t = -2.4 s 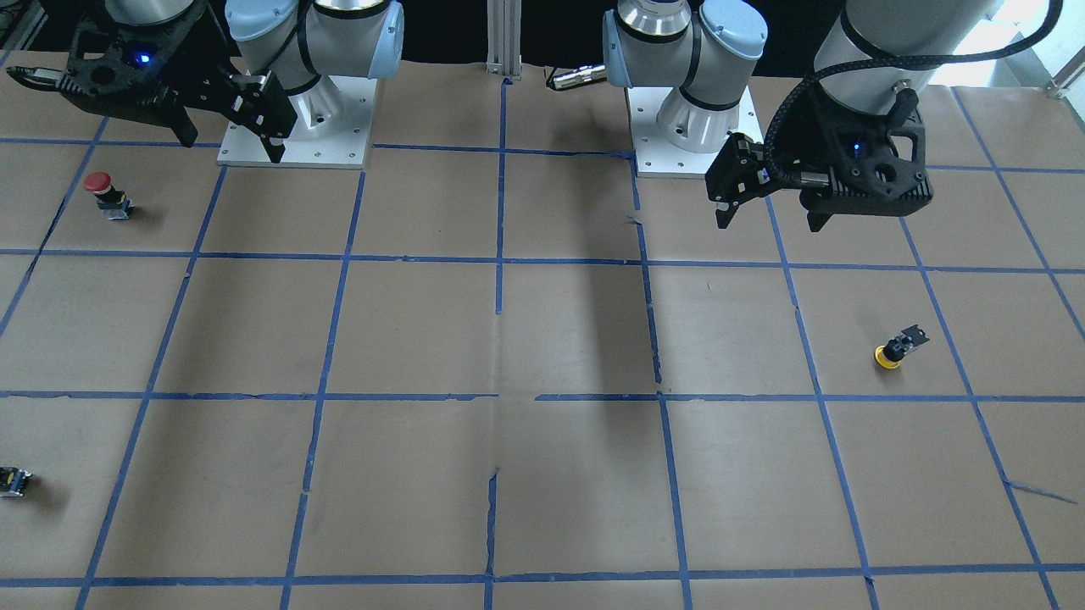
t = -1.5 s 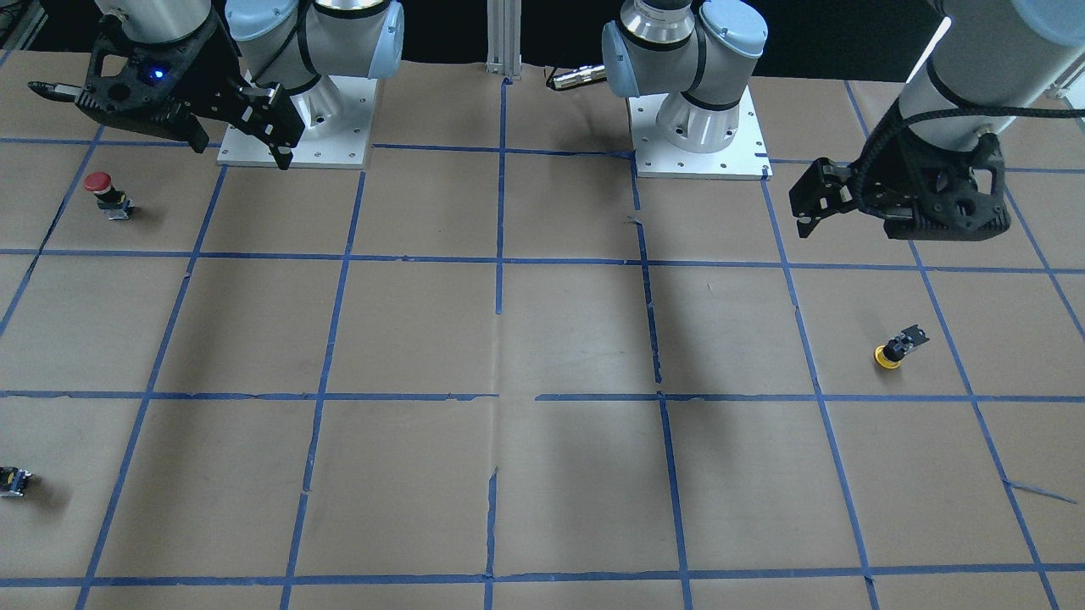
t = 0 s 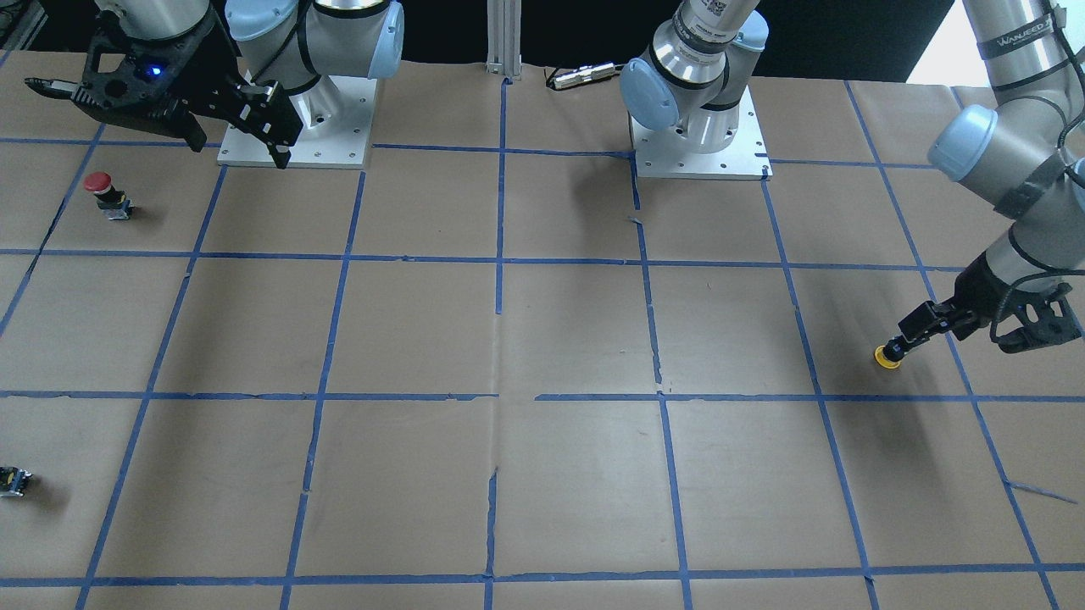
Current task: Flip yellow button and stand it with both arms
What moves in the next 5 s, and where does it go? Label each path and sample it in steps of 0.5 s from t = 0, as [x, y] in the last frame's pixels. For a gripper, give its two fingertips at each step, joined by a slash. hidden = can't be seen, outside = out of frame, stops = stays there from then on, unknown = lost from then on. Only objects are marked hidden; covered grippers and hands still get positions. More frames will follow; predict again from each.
yellow push button: [900, 347] [900, 347] [900, 347] [900, 347] [889, 345] [806, 305] [708, 258] [628, 214] [588, 178] [548, 141] [526, 121]
robot's left gripper: [952, 336]/[901, 346] [941, 337]/[892, 347] [931, 339]/[883, 349] [915, 341]/[882, 348] [902, 340]/[881, 343] [824, 320]/[804, 316] [727, 264]/[711, 251] [631, 211]/[621, 191] [583, 161]/[575, 131] [546, 135]/[541, 100] [530, 124]/[527, 86]
robot's right gripper: [284, 166]/[208, 151] [287, 167]/[211, 152] [285, 171]/[211, 154] [279, 175]/[203, 158] [285, 167]/[210, 151] [317, 131]/[249, 117] [374, 120]/[328, 102] [413, 99]/[385, 89] [425, 106]/[415, 93] [431, 127]/[433, 102] [462, 133]/[461, 108]

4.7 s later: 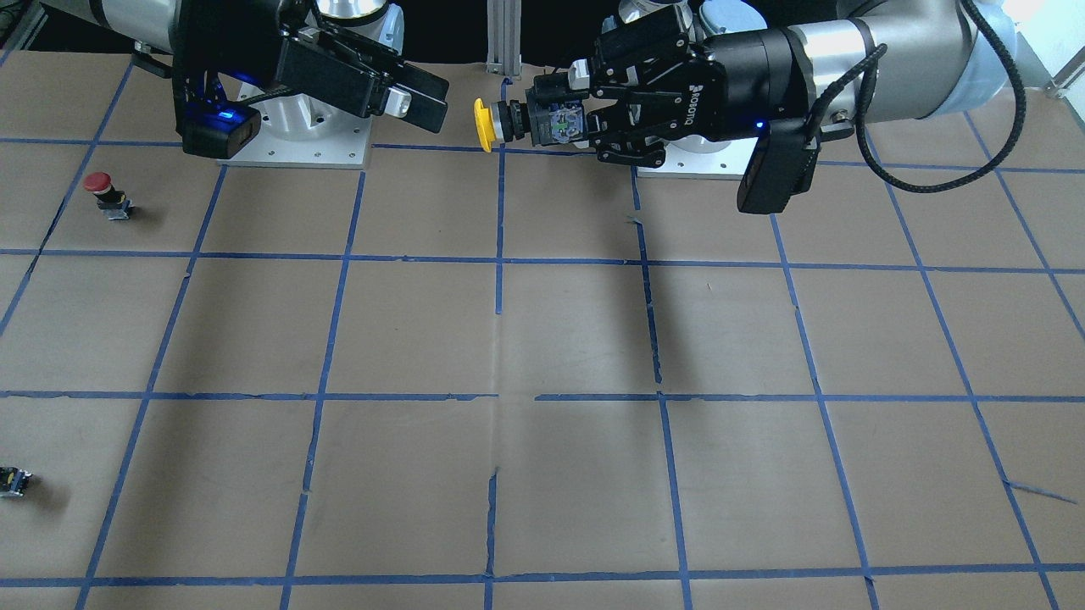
yellow push button: [529, 124] [524, 118] [520, 112] [515, 111] [510, 115] [505, 119] [433, 161] [333, 220] [234, 278] [136, 289] [62, 297]
robot's left gripper: [534, 130]/[531, 94] [529, 118]/[525, 79] [525, 116]/[522, 77] [524, 120]/[521, 81] [523, 121]/[520, 81] [538, 127]/[535, 46] [563, 175]/[539, 115] [606, 251]/[550, 228] [710, 282]/[642, 285] [763, 274]/[685, 273] [772, 260]/[691, 254]
robot's right gripper: [443, 121]/[446, 98] [468, 145]/[469, 116] [471, 136]/[475, 105] [479, 133]/[482, 108] [487, 132]/[489, 117] [483, 135]/[485, 120] [381, 202]/[393, 186] [310, 281]/[309, 269] [223, 293]/[207, 280] [118, 301]/[98, 281] [47, 318]/[30, 294]

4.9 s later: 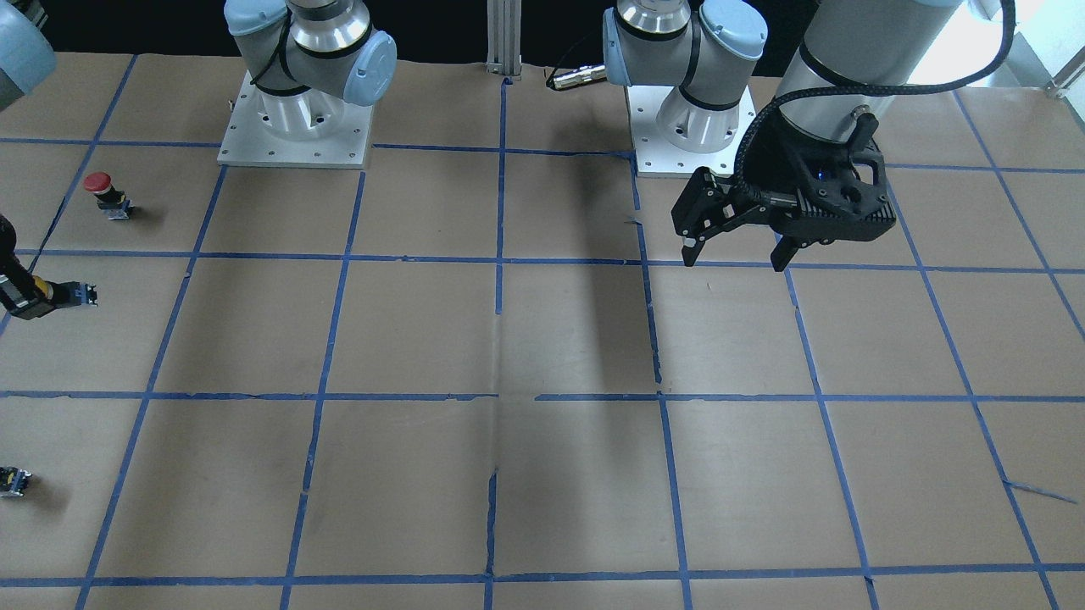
yellow push button: [63, 293] [61, 308] [60, 322] stops
robot's left gripper: [770, 265]/[689, 261] [783, 247]/[701, 240] [788, 241]/[706, 235] stops
robot's right gripper: [55, 312]/[38, 289] [49, 333]/[33, 311] [60, 338]/[46, 316] [53, 331]/[41, 309] [54, 330]/[42, 307] [56, 331]/[42, 307] [59, 335]/[38, 299] [60, 324]/[21, 277] [83, 299]/[31, 258] [229, 231]/[152, 207] [304, 194]/[224, 184]

